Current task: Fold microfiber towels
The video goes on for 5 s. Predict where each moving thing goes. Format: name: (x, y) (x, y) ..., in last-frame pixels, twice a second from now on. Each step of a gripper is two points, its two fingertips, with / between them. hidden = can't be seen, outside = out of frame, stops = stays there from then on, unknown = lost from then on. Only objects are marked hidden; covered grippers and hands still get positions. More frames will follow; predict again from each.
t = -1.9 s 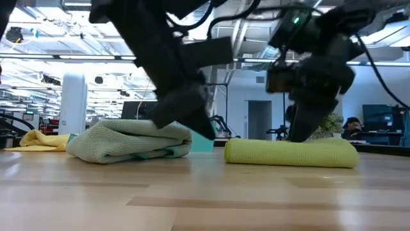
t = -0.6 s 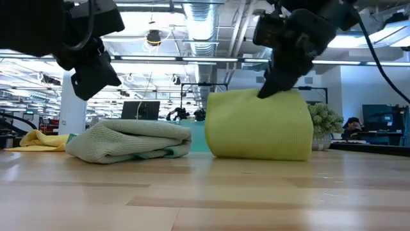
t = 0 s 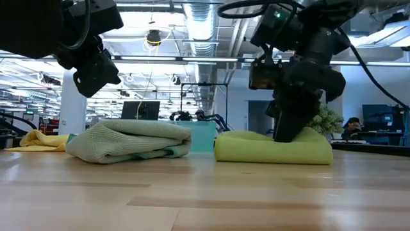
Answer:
yellow-green towel: (274, 148) (272, 147) (270, 144) (264, 132) (233, 113) (201, 93) (183, 109) (182, 126) hidden hidden hidden
robot's left gripper: (119, 82)/(119, 82) (123, 86)/(123, 86) (124, 87)/(124, 87) (124, 87)/(124, 87) (119, 87)/(119, 87) (108, 75)/(108, 75) (107, 78)/(107, 78) (114, 77)/(114, 77) stops
robot's right gripper: (278, 149)/(275, 150) (262, 120)/(260, 126) (266, 168)/(265, 167) (263, 123)/(262, 124) (250, 68)/(250, 68) (199, 63)/(199, 63) (182, 107)/(182, 107) (184, 123)/(184, 122) (185, 122)/(186, 122) (186, 118)/(186, 117) (188, 101)/(188, 102)

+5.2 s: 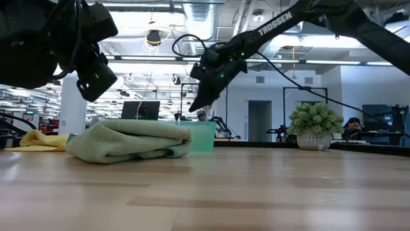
light blue towel with teal trim: hidden hidden hidden hidden hidden hidden (317, 55) (333, 87) (348, 119) (341, 123) (328, 120)
robot's left gripper: (115, 79)/(115, 79) (113, 82)/(113, 82) (127, 85)/(127, 85) (163, 70)/(163, 70) (175, 66)/(175, 66) (176, 70)/(176, 70) (171, 67)/(171, 67) (174, 69)/(174, 69) (177, 79)/(177, 79) (180, 77)/(180, 77) (184, 29)/(184, 29)
robot's right gripper: (189, 108)/(189, 108) (206, 90)/(206, 90) (359, 51)/(355, 53) outside outside outside outside (360, 57)/(346, 59) (351, 60)/(328, 68) (301, 60)/(300, 60) outside

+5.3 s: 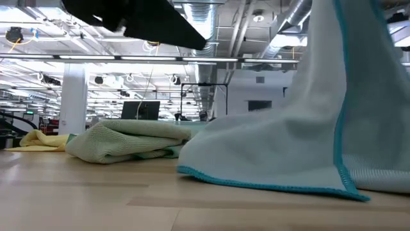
light blue towel with teal trim: (320, 119) (322, 124) (323, 129) (319, 121) (311, 107) (298, 112) (284, 117) (283, 99) hidden (268, 106) (274, 90)
robot's left gripper: (208, 46)/(208, 46) (282, 79)/(281, 81) (330, 169)/(335, 187) (340, 222)/(340, 223) outside outside (219, 22)/(219, 22) outside outside (216, 4)/(216, 4) outside
robot's right gripper: outside (338, 48)/(338, 49) (336, 48)/(337, 48) (343, 45)/(343, 45) outside outside (353, 19)/(353, 19) (347, 16)/(347, 16) outside outside (340, 4)/(340, 5)

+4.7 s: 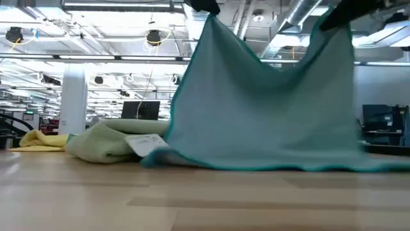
light blue towel with teal trim: (268, 106) (279, 80) (290, 103) (301, 125) (295, 129) (288, 134) (282, 138) (288, 138) (293, 138) (299, 139) (306, 146)
robot's left gripper: (218, 12)/(218, 12) outside outside (224, 43)/(224, 43) (211, 63)/(211, 63) (203, 86)/(203, 86) (224, 59)/(224, 59) (236, 45)/(236, 45) (222, 64)/(222, 64) (227, 60)/(227, 60) (217, 89)/(217, 89)
robot's right gripper: (322, 30)/(322, 30) outside outside (359, 41)/(359, 41) (385, 67)/(384, 67) outside outside (391, 124)/(390, 123) outside (407, 145)/(405, 143) outside/(407, 131)

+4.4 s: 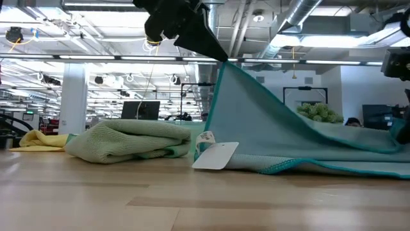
light blue towel with teal trim: (298, 138) (304, 145) (311, 152) (317, 159) (313, 151) (309, 143) (306, 145) (311, 160) (310, 161) (306, 162) (306, 162)
robot's left gripper: (227, 60)/(227, 60) (219, 83)/(219, 83) (217, 76)/(218, 77) (222, 48)/(222, 49) (221, 48)/(222, 50) (221, 48)/(222, 49) (220, 49)/(220, 50) (220, 49)/(221, 50) (223, 48)/(222, 48) (228, 55)/(228, 55) (219, 121)/(218, 125)
robot's right gripper: (403, 142)/(402, 140) outside/(409, 138) outside (315, 164)/(292, 148) (275, 141)/(271, 134) (264, 141)/(264, 140) (273, 131)/(271, 130) (294, 141)/(276, 141) (253, 166)/(253, 166) (282, 103)/(277, 106) (375, 120)/(367, 119)

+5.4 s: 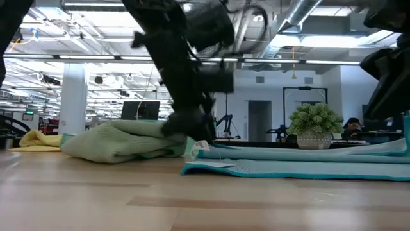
light blue towel with teal trim: (306, 162) (302, 156) (299, 151) (298, 149) (298, 149) (299, 149) (303, 147) (306, 145) (307, 134) (314, 104) (304, 117)
robot's left gripper: (215, 142)/(212, 150) (226, 130)/(226, 131) (227, 106)/(227, 106) (228, 105)/(228, 105) (229, 104)/(229, 104) (232, 104)/(232, 104) (234, 106)/(234, 106) (234, 106)/(234, 106) (234, 77)/(234, 77) (240, 28)/(240, 28) (221, 43)/(221, 43)
robot's right gripper: (376, 117)/(367, 117) outside outside/(387, 119) (398, 138)/(371, 129) (406, 143)/(381, 139) (402, 146)/(376, 142) (409, 161)/(372, 155) outside/(397, 143) (396, 122)/(394, 122) outside (356, 79)/(356, 79)

